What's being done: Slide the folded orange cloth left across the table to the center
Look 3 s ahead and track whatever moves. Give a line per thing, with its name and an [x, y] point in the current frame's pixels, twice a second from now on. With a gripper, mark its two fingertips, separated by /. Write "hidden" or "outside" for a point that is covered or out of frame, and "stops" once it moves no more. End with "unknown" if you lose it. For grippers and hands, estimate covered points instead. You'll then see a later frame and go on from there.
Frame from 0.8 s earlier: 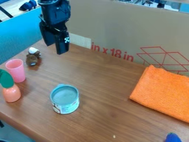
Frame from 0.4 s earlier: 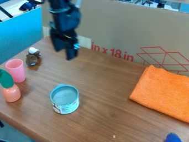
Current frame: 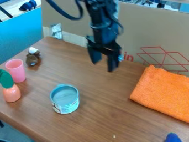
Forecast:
folded orange cloth: [171, 93] [171, 93] [171, 93] [171, 93] [149, 89] [124, 83] [118, 79]
black robot gripper: [95, 64]/[111, 71] [120, 75]/[138, 83] [136, 84]/[155, 93] [139, 91]/[158, 100] [119, 87]/[136, 98] [97, 80]/[111, 91] [89, 72]/[103, 83]

